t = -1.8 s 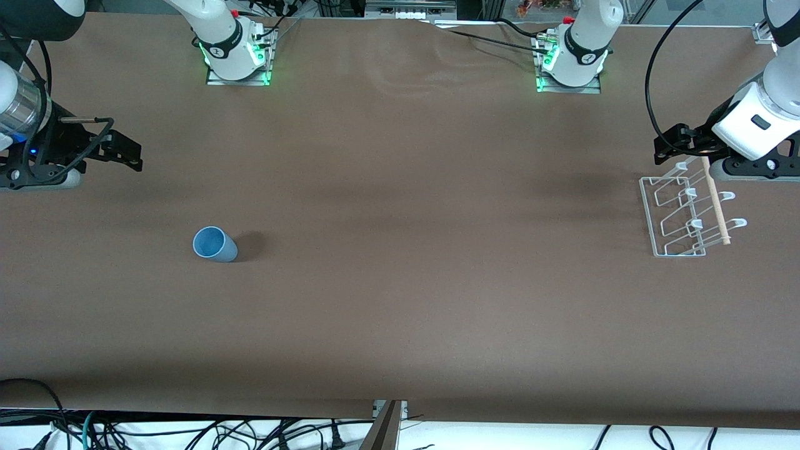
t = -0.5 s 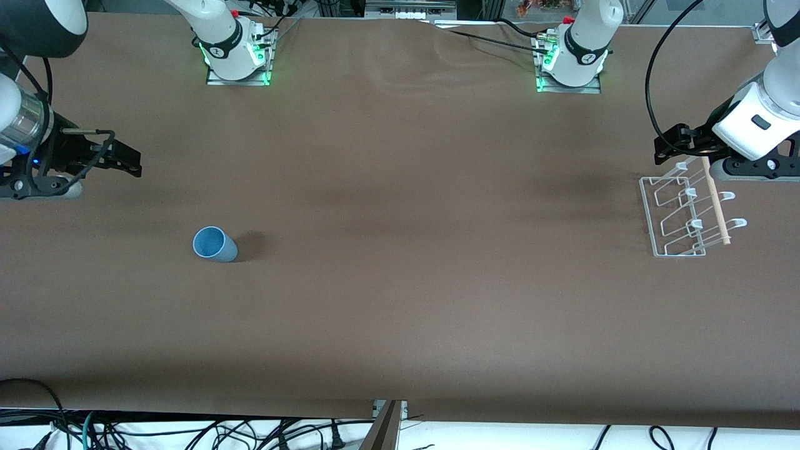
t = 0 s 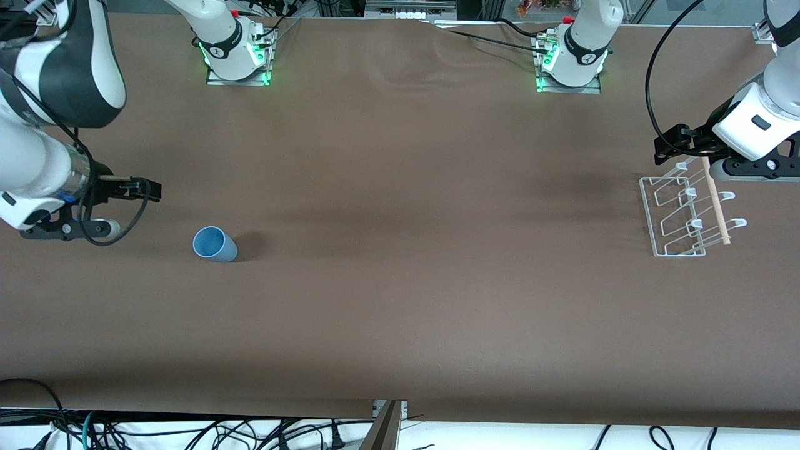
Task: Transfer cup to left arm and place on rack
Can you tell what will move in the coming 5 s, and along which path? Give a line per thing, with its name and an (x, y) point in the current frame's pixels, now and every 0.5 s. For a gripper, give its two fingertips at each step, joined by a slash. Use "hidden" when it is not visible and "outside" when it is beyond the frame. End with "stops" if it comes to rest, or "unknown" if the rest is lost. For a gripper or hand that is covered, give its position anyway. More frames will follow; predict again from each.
blue plastic cup: (215, 245) (215, 245) (215, 245) (215, 244) (216, 244) (219, 244) (230, 253) (271, 259) (326, 241) (380, 223) (428, 205)
robot's left gripper: (657, 160)/(707, 161) (657, 160)/(707, 161) (657, 160)/(707, 161) (657, 160)/(707, 161) (657, 160)/(707, 161) (658, 160)/(708, 161) (657, 162)/(707, 162) (611, 170)/(659, 176) (544, 193)/(581, 215) (491, 195)/(516, 232) (455, 180)/(469, 225)
robot's right gripper: (108, 198)/(155, 197) (137, 231)/(180, 229) (168, 248)/(205, 248) (176, 244)/(211, 243) (179, 243)/(209, 243) (203, 243)/(211, 243) (215, 252)/(217, 252) (257, 257)/(259, 257) (315, 246)/(316, 246) (377, 224)/(378, 225) (415, 204)/(416, 204)

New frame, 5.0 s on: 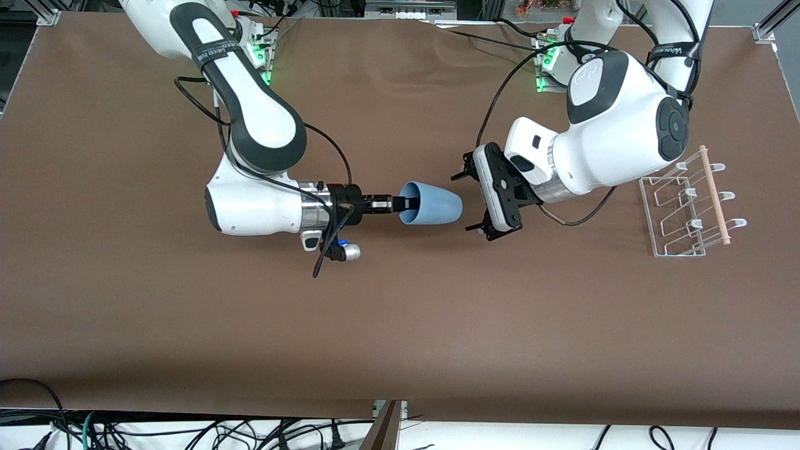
blue plastic cup: (430, 204) (435, 203) (436, 202) (449, 206) (504, 206) (581, 215) (659, 185) (698, 167) (708, 166) (712, 171) (709, 174)
robot's left gripper: (454, 180)/(467, 225) (439, 178)/(446, 222) (440, 186)/(445, 221) (453, 190)/(458, 225) (503, 187)/(508, 222) (594, 200)/(604, 232) (660, 168)/(676, 199) (687, 155)/(707, 182) (700, 155)/(716, 180) (708, 163)/(723, 187) (703, 165)/(717, 189)
robot's right gripper: (416, 203)/(417, 203) (421, 200)/(422, 200) (423, 199)/(424, 200) (416, 202)/(428, 202) (363, 224)/(385, 226) (296, 242)/(327, 240) (208, 246)/(248, 243) (112, 217)/(160, 217) (73, 186)/(126, 188) stops

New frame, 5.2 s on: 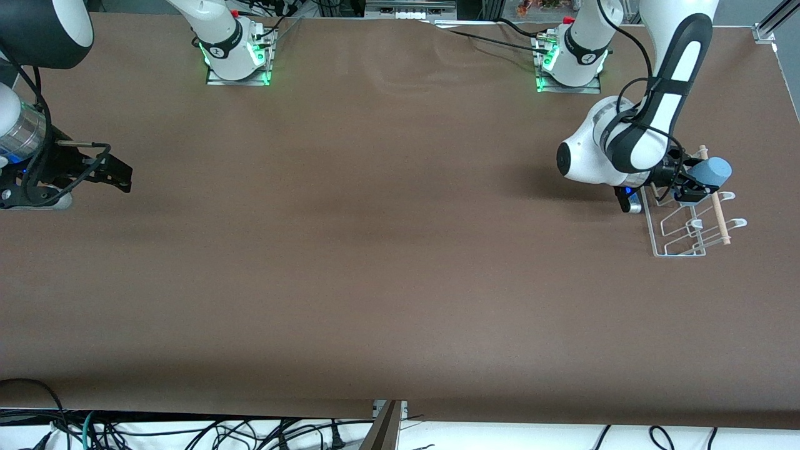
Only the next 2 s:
blue plastic cup: (708, 175) (705, 179) (676, 204) stops
robot's left gripper: (703, 165)/(716, 188) (703, 168)/(714, 192) (700, 166)/(713, 196) (683, 164)/(715, 188) (626, 167)/(671, 179)

